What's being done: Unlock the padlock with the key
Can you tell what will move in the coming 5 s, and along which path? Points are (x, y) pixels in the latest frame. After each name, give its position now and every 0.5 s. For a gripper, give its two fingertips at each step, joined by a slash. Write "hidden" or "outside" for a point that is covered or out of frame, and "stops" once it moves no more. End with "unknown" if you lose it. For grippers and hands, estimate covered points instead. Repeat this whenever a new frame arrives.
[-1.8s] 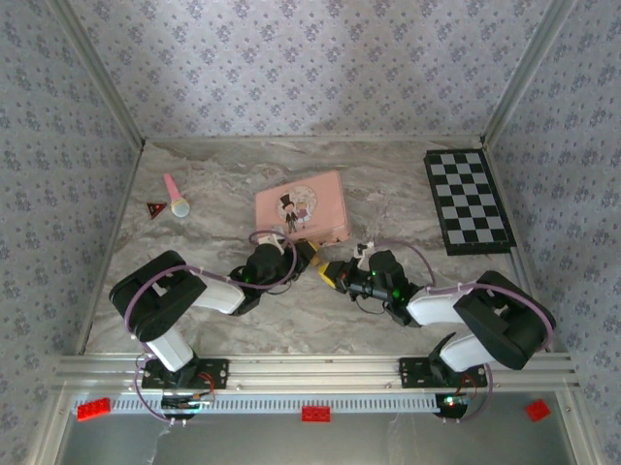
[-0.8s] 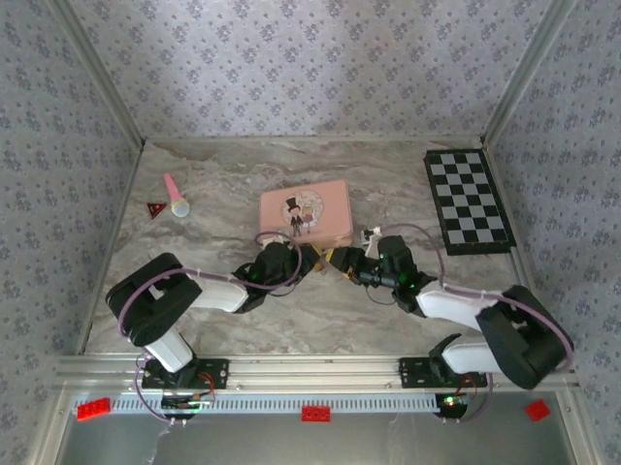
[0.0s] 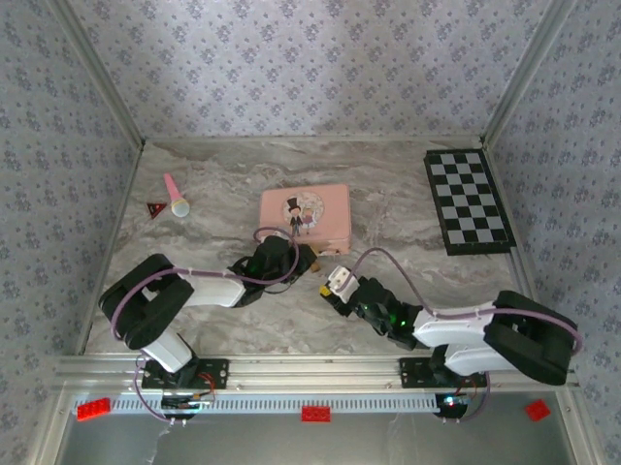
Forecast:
robot's left gripper: (313, 256)/(315, 254) (313, 257)/(315, 255) (313, 257)/(315, 255) (313, 256)/(315, 254) (311, 255)/(313, 253) (310, 255)/(312, 253) (306, 255)/(312, 249) (298, 254)/(306, 245) (261, 247)/(274, 239) (243, 229)/(260, 225) (256, 232)/(272, 227)
robot's right gripper: (323, 284)/(333, 273) (318, 279)/(326, 270) (318, 275)/(323, 269) (318, 273)/(320, 270) (316, 272)/(316, 272) (315, 274)/(315, 274) (311, 277)/(311, 277) (315, 280)/(316, 280) (319, 277)/(321, 277) (320, 283)/(330, 281) (312, 264)/(324, 259)

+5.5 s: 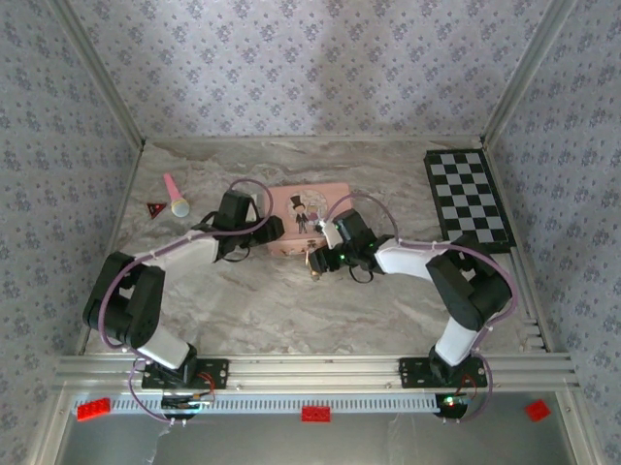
pink toy suitcase: (309, 219) (309, 219) (309, 219) (310, 218) (310, 217) (312, 214) (314, 211) (319, 210) (322, 209) stops
brass padlock: (313, 265) (315, 265) (314, 265) (313, 263) (315, 260) (320, 254) (326, 247) (332, 244) (337, 241) stops
small metal key: (316, 279) (318, 278) (316, 279) (311, 278) (308, 275) (310, 269) (315, 261) (322, 257) (327, 255) stops
robot's left gripper: (266, 233)/(281, 229) (266, 234)/(280, 229) (266, 235)/(280, 229) (265, 239)/(279, 231) (267, 240)/(281, 232) (272, 242)/(286, 234) (279, 242)/(293, 234) (280, 240)/(295, 231) (280, 235)/(294, 226) stops
robot's right gripper: (311, 261)/(321, 257) (312, 258)/(318, 257) (314, 256)/(314, 256) (314, 254)/(314, 254) (318, 252)/(318, 252) (322, 249)/(322, 249) (329, 242)/(330, 242) (336, 240)/(336, 240) (344, 237)/(344, 237) (343, 239)/(344, 241) (338, 243)/(341, 247)

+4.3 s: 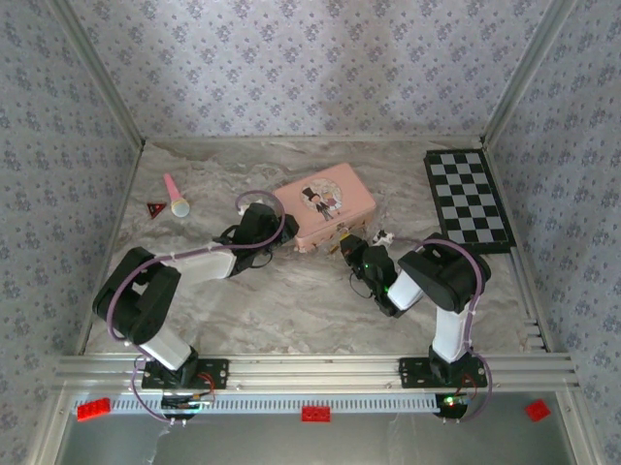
brass padlock: (342, 240) (338, 240) (334, 239) (332, 239) (338, 238) (343, 236) (356, 235) (371, 229) (392, 247) (395, 266) (391, 269)
small metal key: (330, 254) (326, 252) (323, 251) (321, 249) (327, 250) (333, 248) (345, 246) (363, 241) hidden (397, 288) (394, 284)
robot's left gripper: (278, 233)/(292, 224) (279, 232)/(293, 223) (278, 232)/(292, 222) (278, 231)/(292, 222) (278, 231)/(291, 222) (278, 231)/(291, 222) (278, 231)/(291, 222) (268, 228)/(286, 221) (225, 250)/(246, 248) (204, 260)/(227, 257) (202, 262)/(226, 259)
robot's right gripper: (344, 237)/(344, 237) (341, 243)/(342, 246) (334, 241)/(339, 245) (330, 238)/(332, 240) (336, 240)/(337, 240) (341, 236)/(341, 237) (354, 234)/(354, 234) (370, 228)/(370, 228) (394, 247)/(394, 247) (397, 273)/(397, 273) (389, 266)/(389, 266)

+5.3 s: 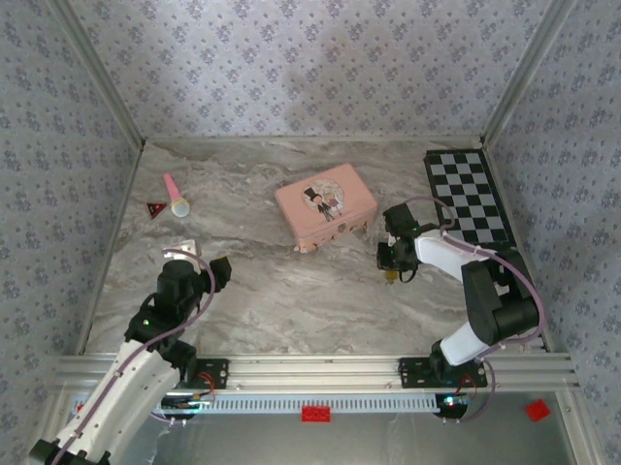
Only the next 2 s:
robot's left gripper: (199, 263)/(223, 259) (191, 242)/(220, 235) (173, 218)/(211, 210) (165, 229)/(201, 224) (174, 230)/(208, 227)
robot's right gripper: (383, 264)/(391, 264) (388, 234)/(405, 234) (400, 216)/(439, 213) (409, 225)/(446, 224) (407, 225)/(442, 223)

